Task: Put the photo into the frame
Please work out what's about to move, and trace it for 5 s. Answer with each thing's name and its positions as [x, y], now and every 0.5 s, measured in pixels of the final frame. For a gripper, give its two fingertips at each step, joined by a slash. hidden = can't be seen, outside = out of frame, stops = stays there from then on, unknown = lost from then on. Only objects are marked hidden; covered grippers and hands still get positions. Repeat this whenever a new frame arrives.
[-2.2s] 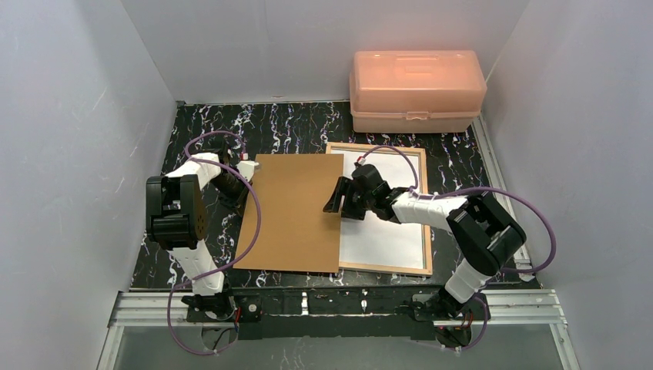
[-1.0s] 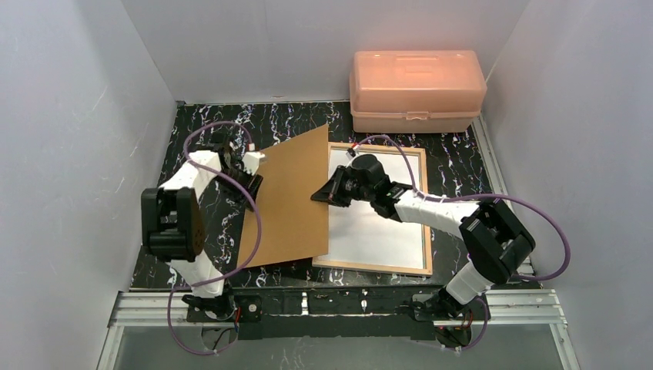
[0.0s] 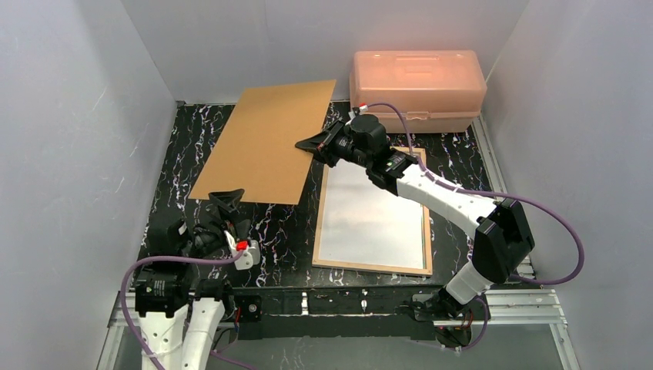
brown backing board: [267, 144] [258, 152] [260, 159] [273, 179] [274, 195] [279, 197] [314, 188] [349, 178] [364, 183] [370, 190] [373, 192]
robot's left gripper: [243, 189]/[251, 217] [244, 181]/[245, 182] [245, 180]/[245, 182] [250, 190]/[250, 191] [252, 204]/[252, 205] [250, 191]/[252, 196] [199, 105]/[239, 135] [225, 137]/[255, 156] [244, 170]/[266, 191] [246, 174]/[266, 197] [245, 176]/[265, 199]
robot's right gripper: [297, 145]/[297, 145] [293, 155]/[293, 155] [304, 154]/[320, 156] [342, 179]/[351, 144] [330, 195]/[331, 166] [322, 187]/[322, 187] [322, 168]/[322, 168] [375, 150]/[375, 150] [391, 173]/[391, 173] [395, 177]/[395, 177] [398, 178]/[398, 178]

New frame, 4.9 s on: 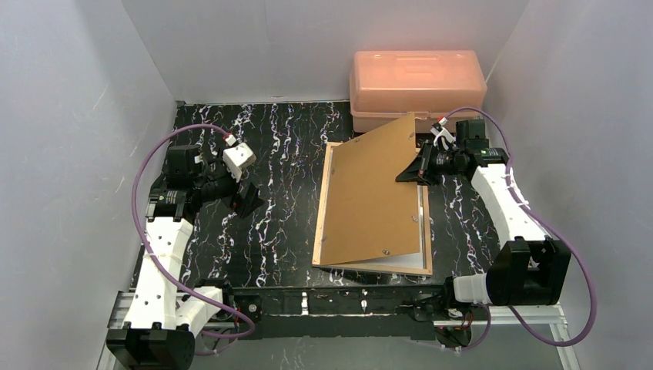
brown backing board: [372, 192] [374, 191] [372, 188] [370, 190] [368, 191] [367, 194] [367, 198] [365, 198] [358, 200] [347, 206] [343, 213]
wooden picture frame: [374, 207] [374, 207] [374, 207] [373, 207] [371, 207] [369, 209] [367, 211] [365, 211] [359, 212] [348, 214] [343, 214]
robot's right gripper: [397, 179]/[397, 179] [398, 175]/[398, 175] [397, 172]/[397, 172] [396, 176]/[396, 176] [395, 178]/[395, 178] [394, 185]/[394, 185] [393, 186]/[393, 186] [392, 185]/[392, 185] [387, 190]/[388, 192] [371, 198]/[383, 202] [369, 201]/[394, 203]

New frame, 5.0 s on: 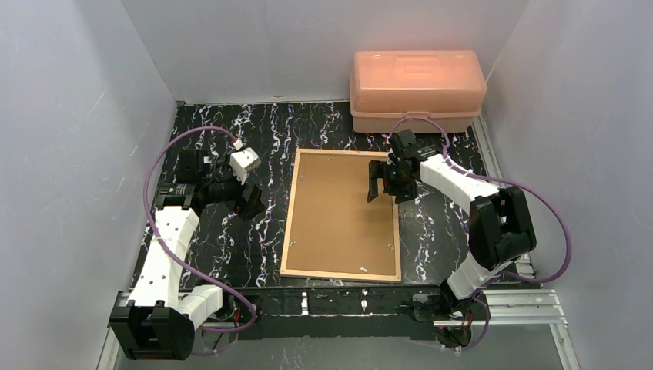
brown backing board: [343, 214] [343, 214] [343, 214] [343, 214] [343, 214] [343, 214] [343, 214] [343, 214] [341, 213] [337, 211] [324, 203]
wooden picture frame: [343, 214] [343, 214] [343, 214] [343, 214] [343, 214] [343, 214] [343, 214] [343, 214] [341, 213] [337, 211] [324, 203]
robot's left gripper: [249, 186]/[267, 206] [250, 188]/[267, 208] [255, 196]/[270, 215] [258, 202]/[272, 221] [262, 203]/[274, 223] [263, 204]/[276, 222] [266, 225]/[273, 242] [271, 233]/[271, 249] [269, 229]/[269, 244] stops
robot's right gripper: [369, 200]/[394, 202] [379, 195]/[392, 196] [365, 245]/[369, 245] [364, 267]/[368, 266] [364, 267]/[367, 266] [345, 244]/[354, 242] [314, 236]/[314, 236] [353, 207]/[355, 207] [387, 216]/[406, 221] [373, 212]/[390, 216] [357, 190]/[373, 193]

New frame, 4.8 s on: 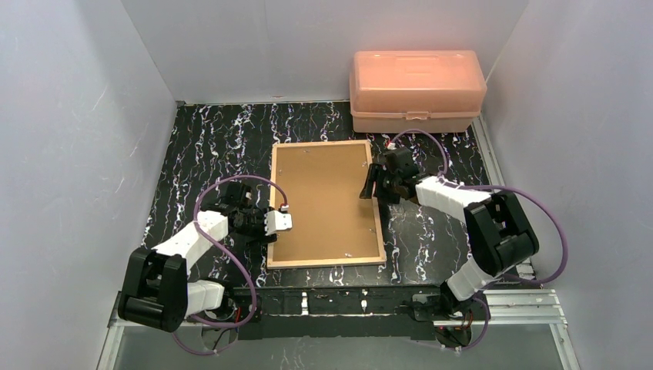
robot's left gripper: [266, 230]/[267, 243] [267, 231]/[269, 243] [260, 203]/[266, 213] [263, 206]/[268, 214] [263, 207]/[268, 215] [263, 208]/[267, 215] [264, 209]/[268, 217] stops
robot's right gripper: [360, 196]/[377, 199] [335, 190]/[351, 193] [292, 225]/[306, 232] [274, 235]/[286, 242] [269, 233]/[281, 241] stops

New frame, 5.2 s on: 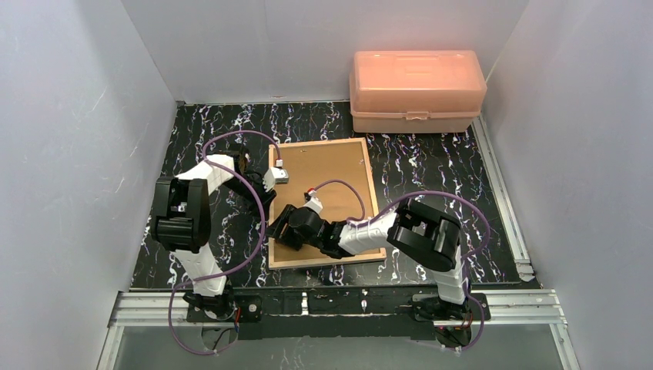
brown backing board: [322, 202] [322, 202] [322, 202] [322, 202] [323, 203] [336, 206] [344, 208] stops
wooden picture frame: [322, 202] [322, 202] [322, 202] [322, 202] [323, 203] [336, 206] [344, 208] stops
robot's left gripper: [267, 213]/[269, 219] [268, 214]/[269, 219] [260, 181]/[265, 188] [264, 176]/[270, 177] [269, 178]/[271, 178] [286, 194]/[286, 195] [282, 190]/[287, 190] [287, 184]/[290, 183] stops
robot's right gripper: [265, 231]/[277, 238] [263, 230]/[276, 237] [271, 204]/[285, 208] [283, 164]/[298, 166] [279, 170]/[292, 171] [288, 176]/[302, 178] [297, 170]/[310, 171] [293, 173]/[304, 174] [291, 174]/[301, 176] stops

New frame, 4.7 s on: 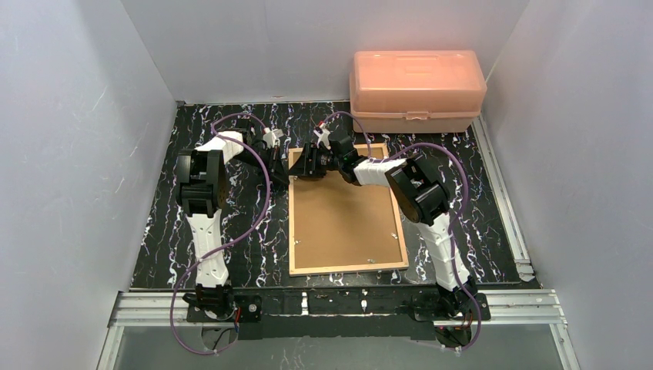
brown backing board: [344, 208] [344, 208] [344, 208] [344, 208] [344, 208] [344, 208] [344, 208] [344, 208] [344, 208] [320, 207] [299, 208]
wooden picture frame: [344, 208] [344, 208] [344, 208] [344, 208] [344, 208] [344, 208] [344, 208] [344, 208] [344, 208] [320, 207] [299, 208]
robot's left gripper: [289, 183]/[290, 183] [289, 183]/[290, 183] [289, 183]/[290, 183] [289, 183]/[290, 183] [289, 183]/[289, 183] [289, 183]/[289, 183] [281, 184]/[285, 183] [274, 212]/[277, 215] [274, 230]/[276, 233] [269, 238]/[270, 240] [275, 236]/[277, 242]
robot's right gripper: [288, 173]/[297, 175] [287, 172]/[297, 174] [286, 171]/[297, 174] [288, 176]/[299, 178] [284, 175]/[295, 178] [283, 174]/[294, 177] [283, 173]/[299, 175] [372, 162]/[395, 168] [376, 178]/[398, 186] [332, 162]/[353, 167] [296, 158]/[317, 158]

